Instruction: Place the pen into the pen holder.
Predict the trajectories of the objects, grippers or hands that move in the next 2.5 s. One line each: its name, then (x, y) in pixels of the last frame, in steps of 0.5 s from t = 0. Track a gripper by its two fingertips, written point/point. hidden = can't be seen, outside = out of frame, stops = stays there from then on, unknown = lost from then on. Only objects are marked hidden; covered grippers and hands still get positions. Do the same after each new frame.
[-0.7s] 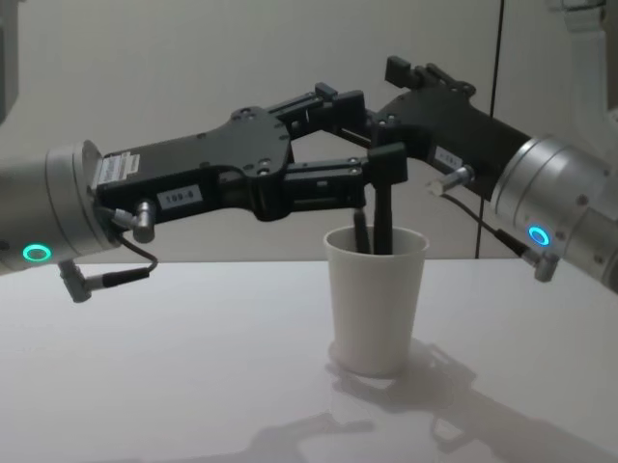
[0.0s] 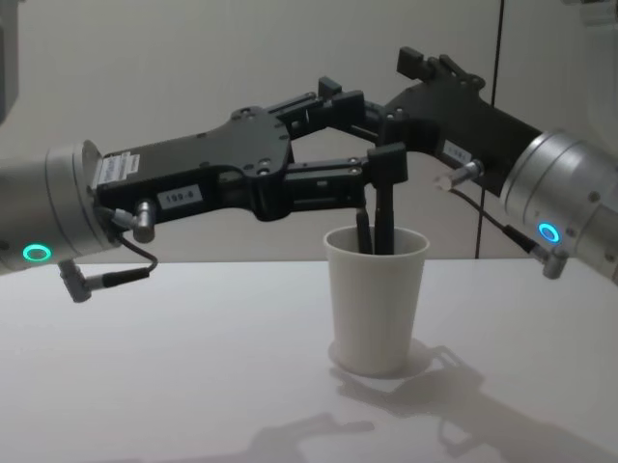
right gripper: (324, 91)/(406, 61) (331, 89)/(412, 59) (364, 65)/(450, 34) (392, 40)/(482, 10) (407, 25)/(499, 0) (412, 19)/(505, 0)

